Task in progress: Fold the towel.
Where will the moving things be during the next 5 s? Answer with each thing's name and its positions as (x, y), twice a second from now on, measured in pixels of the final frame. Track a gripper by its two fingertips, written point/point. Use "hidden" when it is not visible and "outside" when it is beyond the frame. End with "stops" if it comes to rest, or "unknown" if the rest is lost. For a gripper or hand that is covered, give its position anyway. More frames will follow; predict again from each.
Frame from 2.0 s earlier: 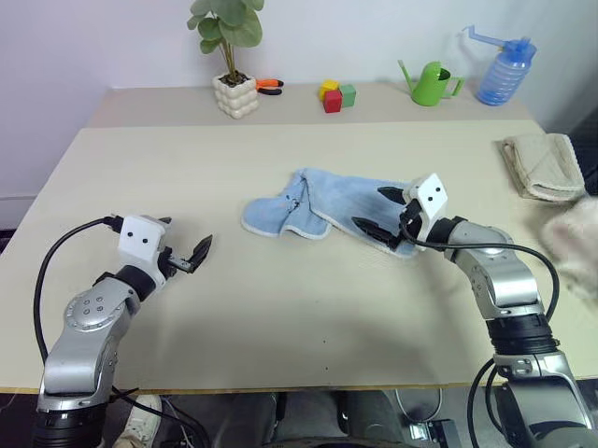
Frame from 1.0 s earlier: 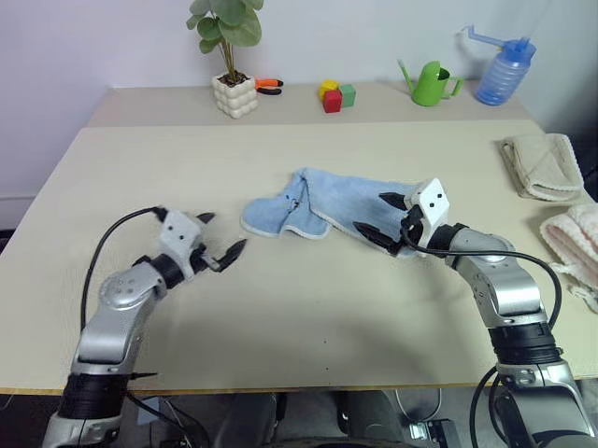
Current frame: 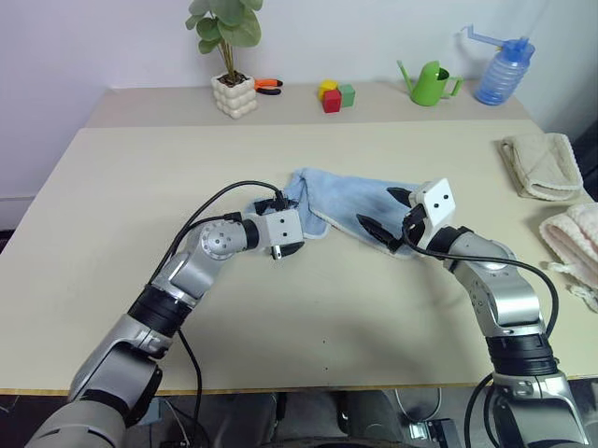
light blue towel: (335, 207) (335, 207) (342, 204) (339, 205) (336, 205) (331, 205) (309, 175) (269, 105) (280, 245) (276, 253) (274, 252)
left gripper: (298, 203)/(305, 243) (301, 209)/(303, 233) (266, 181)/(270, 186) (257, 186)/(261, 191) (247, 191)/(252, 196) (238, 195)/(242, 199) (198, 159)/(202, 163) (122, 77)/(125, 81) (140, 245)/(147, 248) (148, 240)/(154, 243) (147, 240)/(158, 245)
right gripper: (387, 189)/(356, 215) (396, 189)/(365, 216) (400, 203)/(373, 235) (404, 204)/(383, 239) (409, 205)/(393, 243) (398, 216)/(393, 235) (413, 180)/(413, 187) (454, 86)/(453, 91) (426, 239)/(420, 249) (411, 229)/(406, 238) (403, 215)/(394, 228)

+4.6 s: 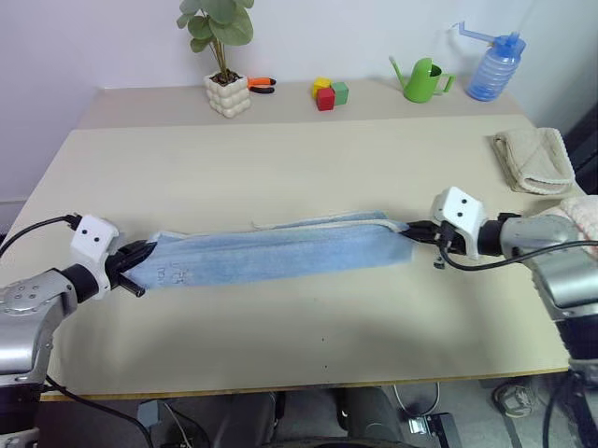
light blue towel: (275, 252) (273, 252) (272, 252) (271, 252) (271, 252) (270, 251) (269, 250) (270, 250) (266, 251) (271, 251) (288, 252)
left gripper: (151, 240)/(157, 243) (145, 241)/(158, 245) (139, 241)/(160, 247) (127, 237)/(154, 244) (140, 225)/(166, 233) (268, 246)/(283, 270) (275, 250)/(291, 274) stops
right gripper: (405, 224)/(399, 232) (403, 212)/(393, 227) (401, 201)/(388, 222) (406, 193)/(387, 219) (426, 215)/(396, 237) (396, 250)/(380, 256) (389, 229)/(390, 236) (397, 233)/(401, 241) (382, 224)/(387, 235) (374, 228)/(375, 235) (367, 234)/(364, 240)

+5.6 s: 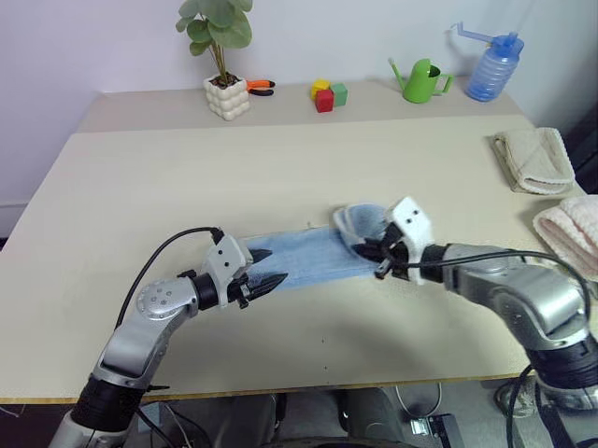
light blue towel: (308, 253) (305, 254) (304, 254) (303, 255) (303, 255) (303, 255) (274, 245) (244, 238) (273, 245) (276, 245) (278, 245)
left gripper: (273, 252)/(288, 273) (258, 254)/(275, 273) (240, 252)/(261, 268) (222, 251)/(247, 263) (226, 270)/(247, 276) (228, 270)/(235, 266) (191, 245)/(194, 242) (199, 221)/(203, 221) (292, 253)/(296, 256) (271, 243)/(278, 247) (250, 232)/(259, 237)
right gripper: (358, 241)/(351, 246) (349, 244)/(343, 250) (346, 240)/(341, 246) (342, 237)/(338, 243) (349, 215)/(334, 239) (348, 201)/(330, 237) (347, 203)/(327, 240) (348, 204)/(327, 240) (349, 205)/(330, 238) (333, 200)/(321, 221) (316, 196)/(312, 203)

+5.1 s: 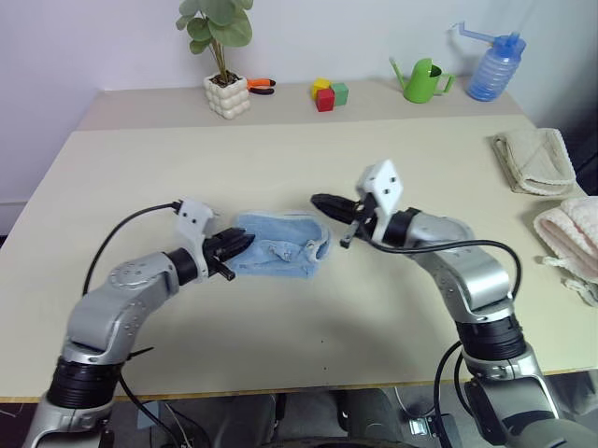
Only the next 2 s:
light blue towel: (278, 245) (278, 246) (276, 246) (280, 234) (396, 212)
left gripper: (246, 230)/(255, 235) (250, 243)/(261, 250) (222, 254)/(232, 262) (214, 259)/(223, 267) (239, 248)/(248, 256)
right gripper: (313, 195)/(310, 200) (305, 243)/(301, 249) (296, 245)/(300, 253) (299, 230)/(305, 238) (414, 210)/(418, 218)

